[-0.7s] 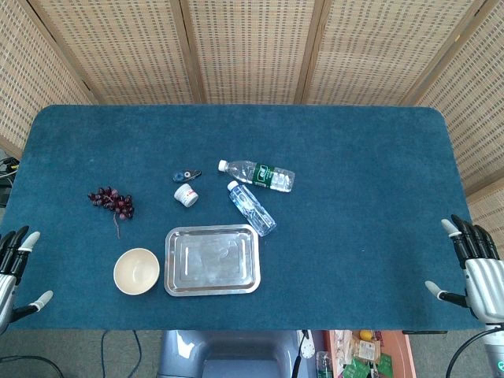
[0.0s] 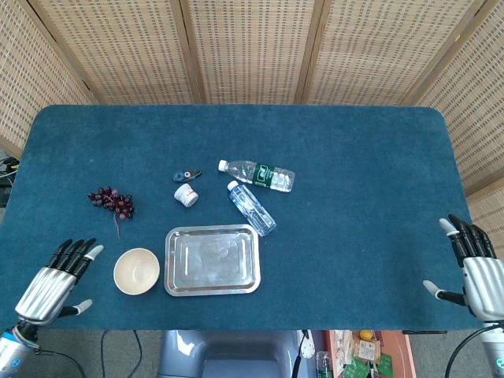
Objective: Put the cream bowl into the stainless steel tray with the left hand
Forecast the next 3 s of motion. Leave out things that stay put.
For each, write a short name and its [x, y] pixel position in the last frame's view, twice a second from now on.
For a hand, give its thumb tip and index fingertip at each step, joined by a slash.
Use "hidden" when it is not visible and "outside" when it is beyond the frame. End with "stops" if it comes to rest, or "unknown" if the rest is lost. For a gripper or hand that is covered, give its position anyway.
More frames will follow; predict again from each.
cream bowl: [136, 272] [136, 272] [136, 272] [146, 253] [172, 254] [201, 262] [200, 260]
left robot hand: [90, 302]/[102, 246] [117, 297]/[126, 271] [124, 291]/[130, 276] [135, 274]/[139, 260] [160, 274]/[166, 257] [187, 280]/[198, 259] [123, 265]/[130, 209]

